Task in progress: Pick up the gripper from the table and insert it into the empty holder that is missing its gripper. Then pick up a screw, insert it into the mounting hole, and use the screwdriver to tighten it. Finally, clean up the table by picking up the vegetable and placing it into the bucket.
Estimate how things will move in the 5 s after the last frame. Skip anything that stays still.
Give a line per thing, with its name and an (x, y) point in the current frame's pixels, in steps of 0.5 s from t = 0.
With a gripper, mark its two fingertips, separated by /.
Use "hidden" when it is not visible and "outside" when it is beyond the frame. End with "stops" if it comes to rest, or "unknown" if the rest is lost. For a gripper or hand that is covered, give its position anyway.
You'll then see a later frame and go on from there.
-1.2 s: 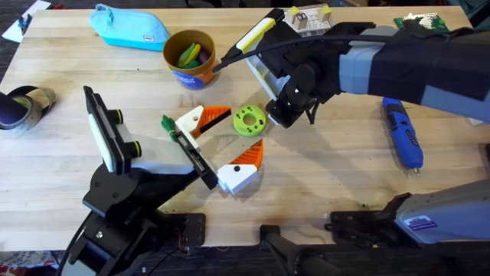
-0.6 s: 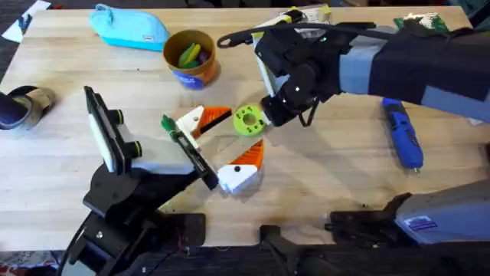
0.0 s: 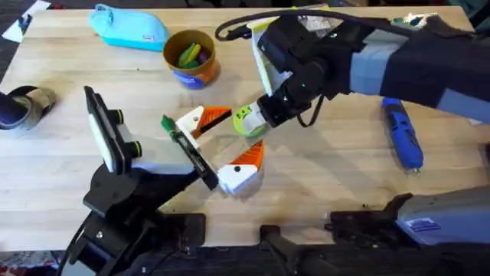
robot's left gripper: (234, 113)/(263, 142) (234, 113)/(263, 142) (234, 113)/(263, 142) (234, 113)/(263, 142) (234, 113)/(263, 142) (234, 113)/(263, 142) (245, 121)/(270, 158) stops
robot's right gripper: (253, 127)/(278, 114) (257, 124)/(266, 120) (258, 122)/(262, 120) (260, 121)/(260, 121) (272, 95)/(272, 95) (244, 70)/(244, 70) (216, 99)/(216, 99) (207, 115)/(207, 115) stops

